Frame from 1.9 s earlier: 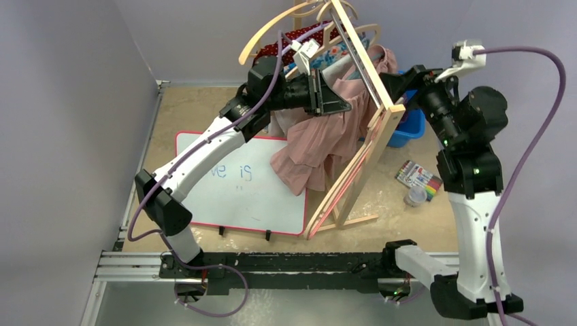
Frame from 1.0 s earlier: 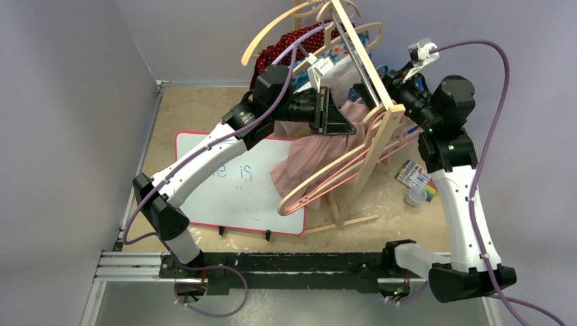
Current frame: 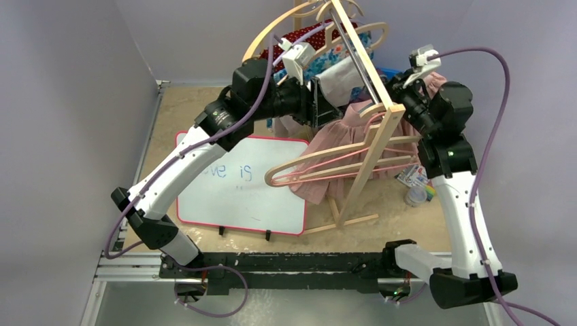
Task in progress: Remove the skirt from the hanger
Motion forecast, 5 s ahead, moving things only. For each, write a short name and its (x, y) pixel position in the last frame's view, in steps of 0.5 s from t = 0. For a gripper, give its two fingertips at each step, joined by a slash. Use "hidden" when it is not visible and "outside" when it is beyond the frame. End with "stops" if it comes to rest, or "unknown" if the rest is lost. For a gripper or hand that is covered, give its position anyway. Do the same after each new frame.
pink skirt: (359, 146) (353, 149) (353, 152) (354, 153) (355, 155) (356, 157) (355, 158) (354, 159) (358, 158) (362, 153) (362, 160)
blue-grey plastic hanger: hidden (379, 115) (377, 117) (376, 117) (373, 118) (371, 119) (370, 119) (370, 119) (370, 121) (370, 113) (368, 95)
empty wooden hanger: (347, 160) (345, 162) (346, 163) (348, 163) (355, 157) (359, 156) (359, 158) (359, 160) (355, 157) (355, 157) (352, 160)
pink wire hanger: (350, 166) (350, 167) (350, 169) (352, 168) (359, 163) (362, 161) (362, 163) (362, 165) (361, 162) stops
robot's left gripper: (332, 109)/(342, 114) (348, 89)/(358, 92) (366, 93)/(369, 94) (363, 97)/(364, 97) (359, 101)/(359, 101) (359, 102)/(359, 102) (359, 104)/(359, 104) (359, 104)/(359, 104) (359, 110)/(359, 110) (342, 113)/(343, 113) (339, 92)/(340, 92)
robot's right gripper: (368, 86)/(370, 85) (360, 92)/(361, 91) (356, 98)/(357, 97) (357, 102)/(370, 96) (383, 94)/(412, 92) (381, 94)/(400, 95) (391, 92)/(405, 93) (394, 96)/(409, 98) (403, 94)/(403, 94) (429, 100)/(429, 100) (405, 108)/(405, 108)

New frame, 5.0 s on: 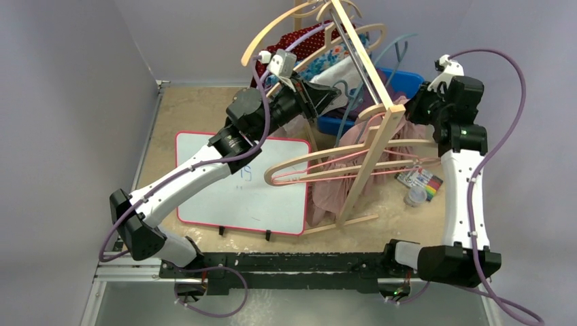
pink skirt: (362, 160) (370, 149) (386, 127) (407, 98) (416, 76) (405, 66) (401, 60) (410, 51) (411, 58) (402, 71) (389, 109)
blue-grey plastic hanger: (368, 94) (356, 78) (343, 82) (327, 99) (314, 112) (307, 116) (305, 119) (307, 121) stops
robot's left gripper: (339, 90)/(339, 90) (322, 80)/(322, 80) (331, 77)/(331, 77) (305, 84)/(305, 84) (290, 100)/(290, 100) (281, 107)/(281, 108) (280, 108)/(280, 108) (281, 109)/(282, 109) (282, 109)/(282, 110) (276, 111)/(276, 111) (277, 113)/(278, 113)
robot's right gripper: (405, 107)/(405, 107) (410, 84)/(410, 84) (393, 99)/(393, 99) (430, 62)/(430, 62) outside outside outside outside outside (421, 14)/(421, 14) (394, 73)/(394, 73)

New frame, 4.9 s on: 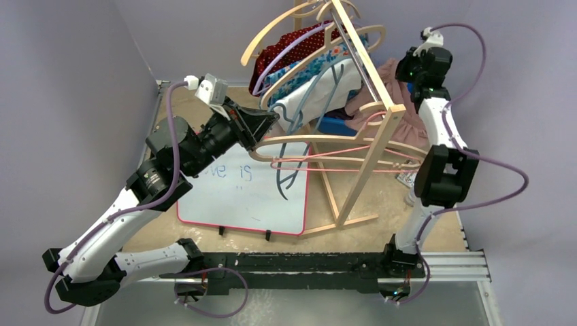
pink skirt: (390, 108) (379, 117) (382, 117) (382, 114) (382, 112) (379, 108) (381, 107) (383, 105) (384, 102) (386, 97) (386, 96)
blue-grey plastic hanger: (307, 124) (308, 125) (312, 127) (310, 128) (311, 131) (315, 135) stops
empty wooden hanger: (343, 151) (352, 166) (355, 167) (353, 164) (354, 157) (350, 160) (353, 166) (354, 167) (354, 162) stops
pink wire hanger: (352, 159) (355, 171) (358, 172) (356, 168) (359, 163) (355, 166) (356, 172) (357, 172) (357, 168) stops
robot's left gripper: (277, 113)/(278, 113) (281, 113)/(281, 113) (285, 115)/(285, 115) (280, 117)/(280, 117) (283, 119)/(283, 119) (289, 120)/(289, 120) (290, 120)/(290, 120) stops
robot's right gripper: (397, 66)/(397, 66) (380, 97)/(380, 97) (387, 78)/(406, 83) (406, 106)/(429, 115) (400, 117)/(419, 126) (391, 101)/(399, 104) (387, 103)/(399, 108) (398, 97)/(422, 104) (373, 118)/(387, 122) (379, 116)/(382, 116) (381, 105)/(401, 111)

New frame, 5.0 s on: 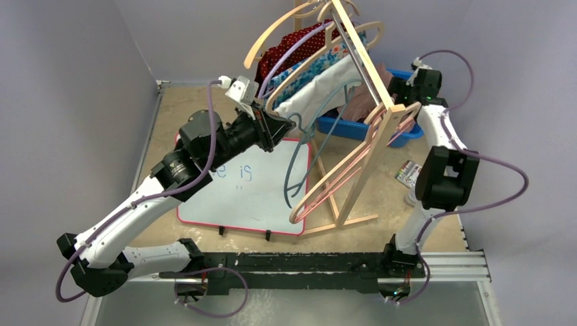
blue-grey plastic hanger: (317, 138) (329, 143) (334, 146) (338, 148) (341, 148) (343, 148) (344, 150) (344, 146) (347, 146) (349, 140) (354, 124)
robot's left gripper: (294, 122)/(294, 122) (311, 123)/(312, 123) (322, 121)/(322, 121) (330, 120)/(330, 120) (334, 123)/(334, 123) (321, 115)/(334, 121) (290, 118)/(309, 125) (293, 151)/(308, 156) (306, 161)/(318, 165) (309, 165)/(317, 167) (317, 158)/(318, 159)
robot's right gripper: (384, 103)/(405, 109) (407, 96)/(427, 103) (387, 117)/(400, 122) (372, 133)/(378, 134) (359, 134)/(359, 135) (363, 130)/(363, 130) (364, 130)/(364, 130) (365, 128)/(365, 128) (369, 125)/(369, 125) stops

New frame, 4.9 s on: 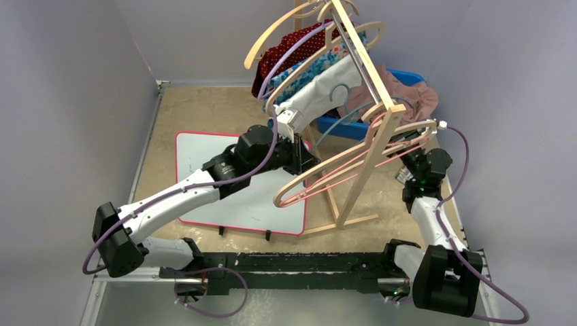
blue-grey plastic hanger: (355, 126) (345, 113) (357, 112) (368, 112) (375, 111) (379, 109) (379, 108) (379, 111) (380, 114) (376, 115) (366, 115)
empty wooden hanger: (354, 161) (359, 158) (358, 159) (358, 160) (356, 160) (353, 159) (342, 160) (345, 160) (339, 167) (337, 167) (342, 165)
pink wire hanger: (358, 167) (362, 164) (362, 165) (361, 165) (358, 165) (355, 165) (344, 166) (346, 165) (343, 171) stops
wooden clothes rack: (350, 122) (350, 122) (350, 122) (350, 122) (348, 122) (345, 122) (340, 124) stops
robot's left gripper: (317, 159)/(318, 160) (307, 139)/(308, 140) (310, 133)/(311, 134) (315, 137)/(316, 138) (327, 131)/(328, 132) (325, 135)/(326, 137) (326, 137)/(327, 138) (324, 142)/(325, 143) (322, 146)/(323, 147) (319, 148)/(320, 149) (309, 146)/(310, 147)
robot's right gripper: (371, 126)/(371, 126) (371, 127)/(382, 134) (378, 140)/(399, 148) (392, 141)/(414, 153) (427, 113)/(452, 127) (434, 106)/(463, 119) (442, 98)/(474, 110) (462, 103)/(496, 121) (457, 102)/(494, 116) (459, 99)/(496, 112) (455, 96)/(494, 107)

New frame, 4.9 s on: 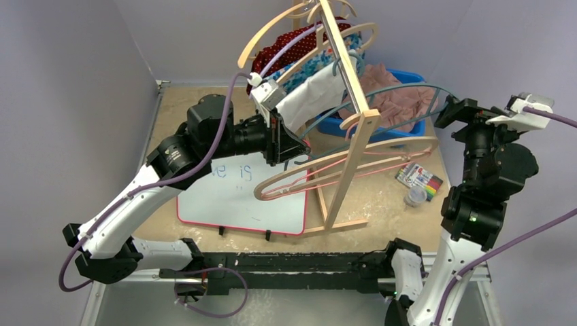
blue-grey plastic hanger: (369, 115) (343, 112) (337, 108) (322, 115) (323, 120) (318, 122) (321, 118) (323, 121) stops
empty wooden hanger: (343, 165) (335, 167) (323, 167) (326, 170) (322, 172) (321, 172) (324, 171) (329, 170) (332, 169) stops
pink wire hanger: (346, 168) (323, 174) (335, 172) (327, 175) (325, 177) (325, 177) (327, 175) (328, 173) stops
wooden clothes rack: (337, 124) (327, 127) stops
robot's left gripper: (308, 146)/(309, 147) (300, 141)/(301, 142) (291, 139)/(292, 140) (282, 141)/(287, 148) (287, 147)/(294, 162) (266, 127)/(285, 151) (270, 126)/(285, 153) (263, 74)/(292, 86) (259, 69)/(278, 73) (272, 75)/(284, 78) (288, 78)/(295, 80)
robot's right gripper: (455, 95)/(494, 106) (447, 96)/(485, 105) (434, 109)/(469, 117) (397, 84)/(426, 72) (370, 86)/(391, 68) (370, 82)/(392, 67) (370, 90)/(393, 75) (372, 95)/(396, 79) (372, 98)/(396, 84) (372, 103)/(397, 90) (372, 103)/(397, 90)

